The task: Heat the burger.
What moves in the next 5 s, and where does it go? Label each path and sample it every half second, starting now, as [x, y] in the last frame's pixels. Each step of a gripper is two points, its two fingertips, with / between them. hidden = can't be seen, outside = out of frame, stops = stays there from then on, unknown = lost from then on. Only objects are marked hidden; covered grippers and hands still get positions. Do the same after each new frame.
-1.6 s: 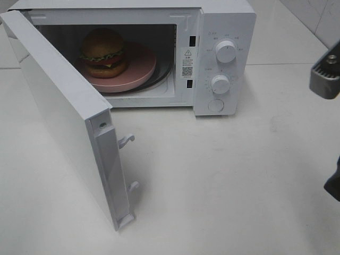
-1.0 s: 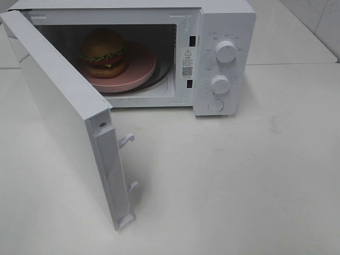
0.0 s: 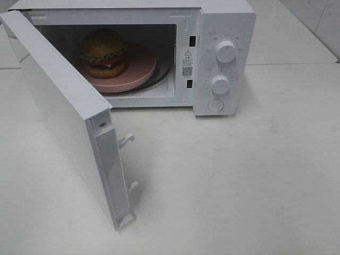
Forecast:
white microwave door: [68, 116] [68, 116] [68, 116] [68, 116] [68, 116] [68, 116] [68, 116] [68, 116] [72, 113] [80, 109] [91, 95]
left gripper: outside outside outside outside outside outside outside outside outside [57, 100]/[61, 105] [80, 87]/[84, 90]

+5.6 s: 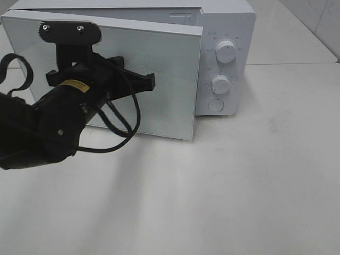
white microwave door: [105, 74] [106, 66] stops
left gripper: [117, 59]/[122, 60] [139, 44]/[144, 45] [156, 43]/[161, 44] [152, 49]/[157, 50] [118, 60]/[124, 62] [85, 72]/[90, 74] outside outside outside outside outside

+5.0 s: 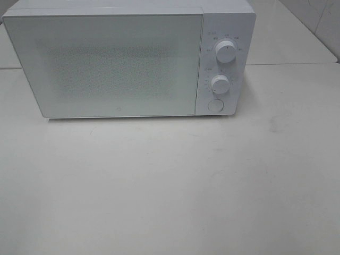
right gripper: outside outside outside outside outside outside outside outside outside [305, 85]/[338, 81] [269, 100]/[315, 96]

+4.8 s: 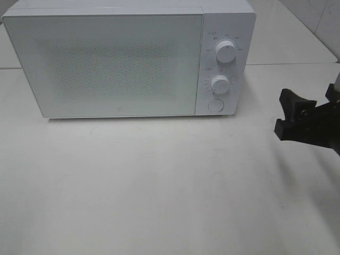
right gripper: [284, 92]/[331, 87] [245, 111]/[291, 108] [228, 98]/[271, 97] [213, 90]/[253, 89] [202, 81]/[239, 81] [206, 77]/[241, 78] [204, 80]/[236, 81] [204, 80]/[236, 80] [205, 80]/[235, 80] [207, 80]/[233, 81] [210, 80]/[230, 81]

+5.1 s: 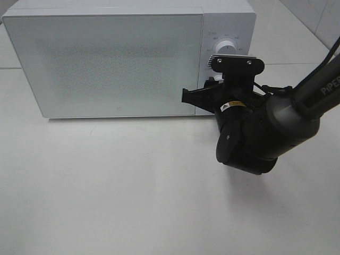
right gripper: [211, 80]/[229, 81] [211, 79]/[229, 82] [213, 77]/[229, 84] [215, 75]/[228, 87] [218, 74]/[226, 89] [220, 74]/[224, 90] [221, 75]/[222, 91] [222, 75]/[220, 91] [225, 74]/[222, 93] [230, 72]/[227, 95] [235, 70]/[232, 97]

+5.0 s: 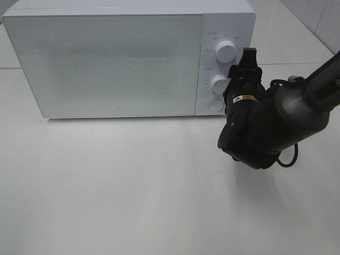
right gripper: [235, 70]/[232, 97] [230, 76]/[228, 106] [223, 79]/[245, 102] [214, 96]/[253, 82] [216, 115]/[249, 91] [257, 111]/[284, 84] [317, 110]/[339, 85] outside outside outside outside

